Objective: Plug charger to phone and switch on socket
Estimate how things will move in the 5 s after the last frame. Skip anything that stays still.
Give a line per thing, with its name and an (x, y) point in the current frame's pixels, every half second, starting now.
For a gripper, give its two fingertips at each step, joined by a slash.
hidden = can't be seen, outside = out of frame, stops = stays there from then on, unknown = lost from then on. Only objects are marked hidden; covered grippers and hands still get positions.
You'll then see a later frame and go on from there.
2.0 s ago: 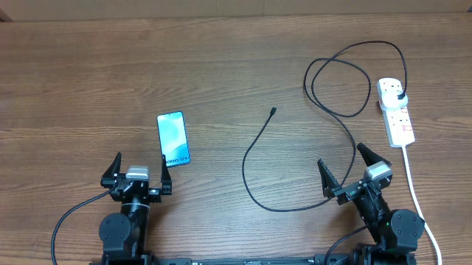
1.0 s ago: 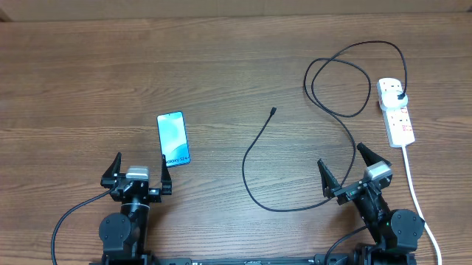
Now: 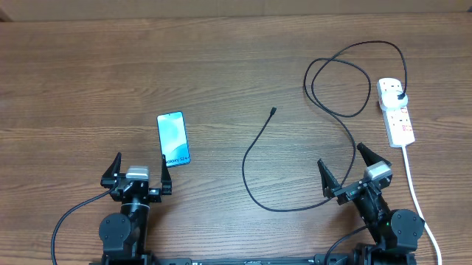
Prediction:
robot's left gripper: (122, 154)/(163, 156) (122, 154)/(163, 156) (122, 154)/(163, 156) (122, 154)/(163, 156) (123, 153)/(164, 155) (127, 154)/(168, 159) (125, 136)/(167, 143) (134, 112)/(174, 121) (157, 115)/(190, 119) (154, 124)/(188, 119) (151, 116)/(189, 109)

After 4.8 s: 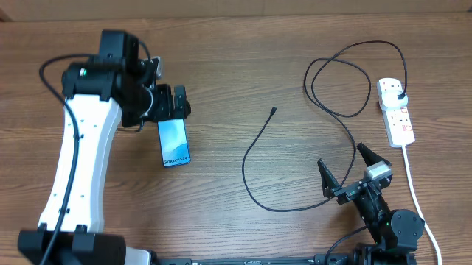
blue-screen smartphone: (173, 139) (173, 139) (173, 139) (173, 139) (173, 139) (173, 139) (173, 139) (172, 139) (176, 139) (182, 138) (187, 138)
robot's left gripper: (151, 116)/(188, 109) (153, 126)/(189, 120) (156, 129)/(190, 124) (158, 140)/(191, 134) (160, 145)/(192, 138) (159, 148)/(191, 140) (158, 146)/(189, 139) (160, 146)/(186, 140) (165, 145)/(189, 139) (175, 145)/(198, 139) (173, 145)/(201, 138)

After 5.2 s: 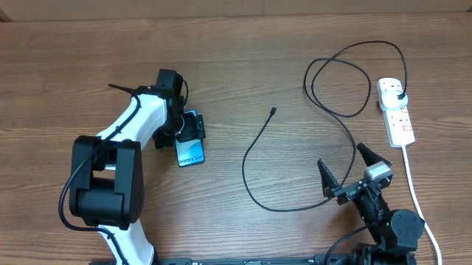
blue-screen smartphone: (188, 138) (190, 139) (190, 139) (190, 139) (191, 137) (199, 127) (209, 130) (216, 137) (223, 131) (231, 120) (228, 108)
robot's left gripper: (173, 145)/(202, 138) (174, 146)/(203, 138) (175, 144)/(204, 139) (178, 144)/(203, 141) (179, 146)/(204, 143) (188, 126)/(213, 121) (204, 134)/(228, 125) (205, 145)/(230, 135) (225, 144)/(246, 128) (234, 131)/(247, 105) (224, 118)/(231, 89)

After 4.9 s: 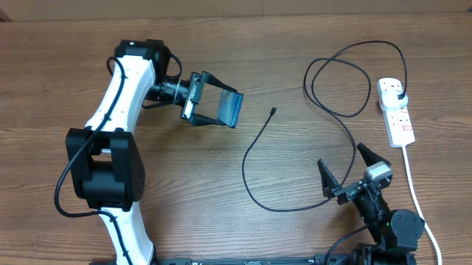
blue-screen smartphone: (229, 108) (227, 106) (226, 105) (226, 105) (226, 105) (226, 105) (226, 105) (226, 105) (217, 112) (207, 119) (207, 124)
robot's left gripper: (225, 119)/(233, 90) (223, 117)/(230, 88) (223, 117)/(230, 88) (223, 117)/(230, 88) (223, 118)/(230, 88) (223, 118)/(230, 88) (223, 118)/(230, 89) (223, 118)/(230, 89) (222, 120)/(230, 91) (205, 131)/(215, 106) (196, 137)/(208, 115)
robot's right gripper: (321, 160)/(358, 144) (321, 160)/(358, 144) (321, 160)/(358, 144) (321, 160)/(358, 144) (321, 160)/(358, 144) (322, 159)/(359, 144) (322, 160)/(357, 148) (330, 159)/(366, 149) (334, 150)/(369, 144) (319, 133)/(343, 139) (271, 125)/(285, 129)

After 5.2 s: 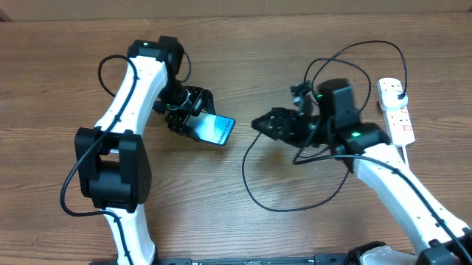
blue-screen smartphone: (208, 127) (210, 127) (215, 128) (220, 130) (229, 127) (242, 122) (260, 108) (289, 64) (275, 51) (273, 49) (272, 48)
robot's left gripper: (200, 138)/(212, 116) (205, 138)/(216, 116) (212, 139)/(223, 116) (220, 142)/(232, 120) (220, 142)/(232, 120) (221, 144)/(237, 112) (242, 103)/(259, 74) (255, 74)/(263, 48) (264, 54)/(269, 28) (265, 44)/(268, 28) (270, 42)/(272, 32)
robot's right gripper: (252, 125)/(268, 131) (232, 126)/(245, 135) (229, 127)/(238, 134) (231, 125)/(235, 129) (234, 128)/(234, 128) (241, 122)/(241, 122) (272, 110)/(272, 110) (314, 60)/(314, 60) (284, 54)/(284, 54) stops

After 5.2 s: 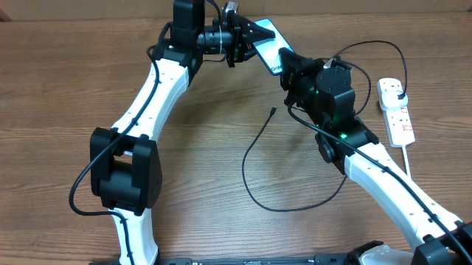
blue-screen smartphone: (271, 47) (271, 46) (270, 48) (218, 66) (210, 78) (203, 87) stops
robot's left gripper: (271, 41)/(273, 34) (272, 38)/(273, 37) (269, 39)/(270, 39) (219, 60)/(219, 60) (206, 76)/(206, 76) stops
robot's right gripper: (281, 54)/(281, 55) (282, 53)/(282, 53) (282, 54)/(280, 72) (298, 103)/(318, 130) (292, 127)/(314, 140) (281, 99)/(291, 107) (273, 110)/(281, 116) (269, 110)/(276, 116) (270, 111)/(276, 115) (272, 113)/(272, 114) (273, 113)/(273, 113)

